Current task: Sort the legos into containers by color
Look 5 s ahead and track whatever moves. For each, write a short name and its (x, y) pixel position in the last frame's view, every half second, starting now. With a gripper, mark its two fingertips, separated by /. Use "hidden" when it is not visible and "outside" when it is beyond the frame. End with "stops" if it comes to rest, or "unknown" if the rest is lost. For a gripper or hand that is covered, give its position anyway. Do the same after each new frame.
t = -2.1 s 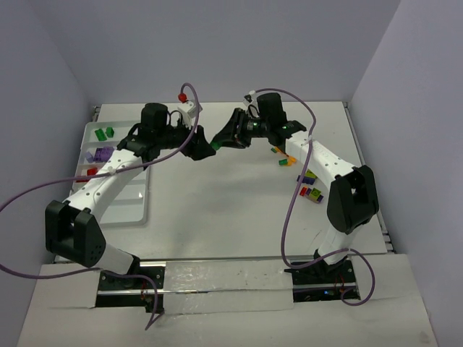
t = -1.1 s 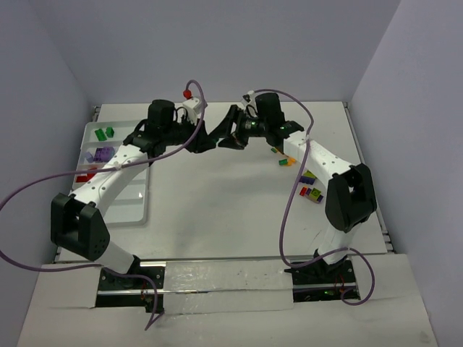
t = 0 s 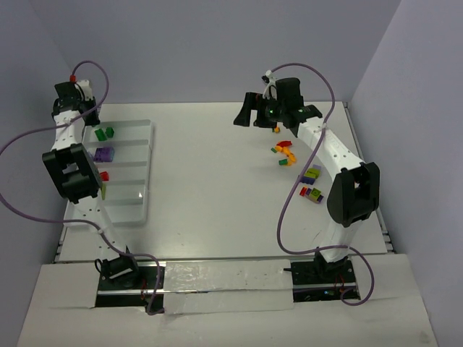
purple lego with orange patterned face: (313, 196) (313, 196) (313, 196) (313, 196) (313, 196) (313, 196) (313, 196) (313, 196) (301, 190) (254, 166) (219, 148)
small lime square lego: (315, 193) (315, 193) (315, 193) (315, 193) (315, 193) (315, 193) (315, 193) (315, 193) (303, 188) (257, 163) (224, 145)
robot's left gripper: (93, 122)/(98, 122) (94, 132)/(99, 132) (82, 125)/(101, 125) (126, 91)/(150, 99) (169, 133)/(187, 142) (174, 133)/(191, 142) (174, 133)/(192, 143) (174, 134)/(192, 143) (174, 134)/(191, 144) (168, 136)/(181, 141) (195, 148)/(196, 149)
robot's right gripper: (235, 122)/(253, 124) (237, 124)/(256, 125) (240, 127)/(259, 126) (265, 143)/(285, 136) (310, 176)/(327, 169) (313, 193)/(326, 185) (311, 197)/(323, 187) (311, 199)/(320, 191) (312, 197)/(317, 193) (278, 151)/(282, 147) (221, 148)/(223, 146)

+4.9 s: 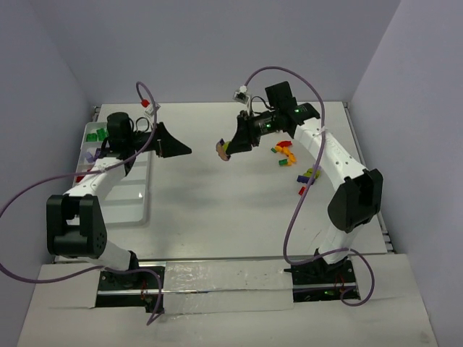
purple lego with orange patterned face: (222, 150) (211, 142) (207, 142) (207, 143) (168, 134) (124, 145) (116, 150) (115, 153) (116, 155) hidden hidden
small lime square lego: (226, 147) (216, 140) (212, 140) (212, 141) (219, 140) (222, 138) (223, 142) (222, 141) (221, 140) (216, 141) (211, 146)
robot's left gripper: (188, 148)/(191, 149) (203, 147)/(201, 149) (206, 143)/(204, 145) (207, 144)/(206, 145) (168, 135)/(170, 135) (121, 145)/(128, 144) (112, 148)/(119, 147) (110, 152)/(118, 151) (113, 150)/(126, 149) (179, 133)/(187, 140) (198, 142)/(204, 152)
robot's right gripper: (226, 151)/(228, 148) (215, 143)/(216, 142) (211, 144)/(211, 143) (211, 145)/(211, 144) (218, 142)/(219, 141) (221, 141)/(224, 139) (222, 144)/(225, 143) (221, 143)/(225, 142) (221, 143)/(224, 142) (214, 146)/(216, 148) (209, 146)/(209, 150)

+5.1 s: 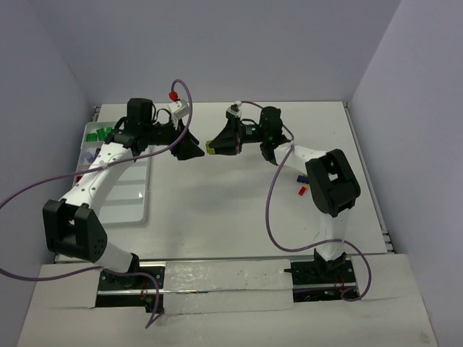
small lime square lego: (211, 147) (211, 150) (211, 152) (160, 161) (99, 179) (84, 188) hidden (85, 188) hidden hidden hidden
robot's left gripper: (200, 143)/(205, 153) (210, 146)/(213, 155) (210, 147)/(212, 154) (157, 156)/(163, 159) (91, 181)/(101, 181) (77, 193)/(86, 192) (76, 190)/(85, 189) (70, 187)/(88, 186) (126, 136)/(141, 141) (174, 150)/(186, 157) (175, 150)/(187, 156)
robot's right gripper: (209, 146)/(209, 151) (207, 149)/(208, 155) (207, 149)/(208, 156) (214, 141)/(217, 153) (223, 138)/(236, 138) (226, 142)/(241, 141) (227, 143)/(241, 141) (227, 143)/(241, 142) (248, 141)/(264, 138) (296, 166)/(310, 161) (315, 168)/(330, 168)

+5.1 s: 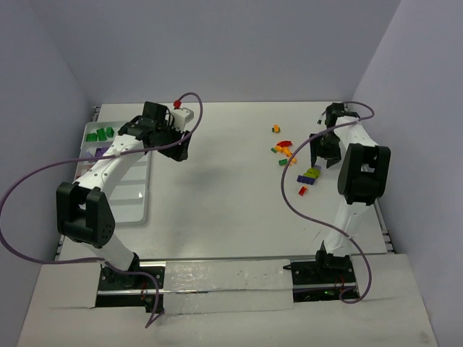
lime stepped lego: (313, 173) (313, 173) (313, 172) (308, 165) (276, 142) (237, 137) (232, 134) (230, 138) (229, 140) (213, 143) (164, 154)
small lavender lego: (316, 168) (316, 168) (317, 167) (311, 160) (280, 139) (243, 134) (239, 132) (236, 136) (234, 137) (237, 137) (243, 136)
robot's left gripper: (175, 151)/(187, 157) (174, 153)/(186, 160) (173, 153)/(186, 159) (172, 152)/(187, 160) (193, 143)/(207, 151) (203, 147)/(214, 147) (214, 147)/(225, 146) (219, 143)/(231, 141) (224, 138)/(232, 137) (225, 141)/(230, 141) (169, 156)/(176, 155)
robot's right gripper: (313, 167)/(327, 167) (312, 166)/(324, 168) (314, 170)/(322, 172) (311, 158)/(319, 160) (270, 135)/(277, 138) (237, 129)/(242, 134) (234, 128)/(239, 134) (231, 132)/(236, 138) (229, 134)/(234, 140) (230, 136)/(235, 142) (250, 128)/(255, 134)

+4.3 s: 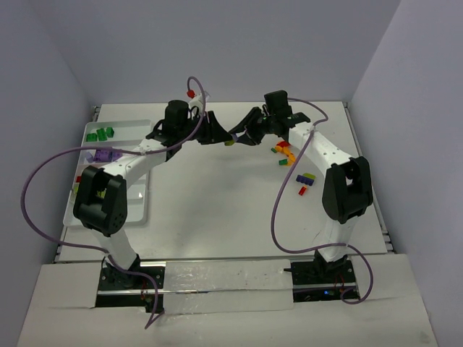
lime stepped lego: (229, 140) (180, 151) (132, 162) (108, 179) (107, 191) (106, 192) (107, 193) (108, 193) hidden hidden hidden
small lavender lego: (234, 137) (241, 136) (248, 135) (249, 134) (249, 134) (248, 137) (239, 139) (230, 141) (225, 142) (225, 142) hidden
robot's left gripper: (226, 137)/(231, 137) (203, 158)/(209, 159) (130, 157)/(138, 157) (106, 176)/(114, 177) (105, 189)/(114, 190) (105, 190)/(113, 191) (98, 184)/(114, 186) (169, 143)/(181, 152) (206, 144)/(219, 152) (216, 139)/(230, 145) (220, 139)/(228, 142)
robot's right gripper: (229, 134)/(234, 140) (245, 130)/(250, 136) (248, 130)/(253, 136) (247, 131)/(253, 136) (247, 132)/(253, 136) (246, 133)/(251, 138) (245, 134)/(251, 138) (233, 135)/(237, 141) (221, 138)/(223, 146) stops

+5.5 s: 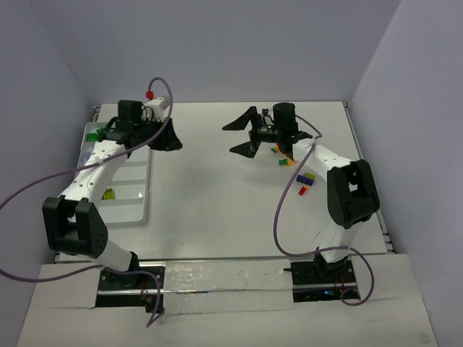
robot's left gripper: (174, 144)/(181, 145) (107, 154)/(116, 153) (89, 151)/(99, 151) (83, 147)/(92, 146) (83, 145)/(93, 145) (81, 141)/(94, 140) (140, 103)/(154, 108) (158, 132)/(170, 136) (166, 135)/(177, 139) (167, 136)/(177, 141) (167, 138)/(177, 143)
robot's right gripper: (223, 129)/(230, 149) (230, 121)/(245, 129) (238, 130)/(255, 135) (237, 133)/(254, 138) (237, 134)/(253, 139) (238, 136)/(255, 140) (283, 153)/(299, 149) (306, 173)/(321, 166) (308, 178)/(320, 168) (306, 180)/(316, 171) (306, 183)/(312, 177)

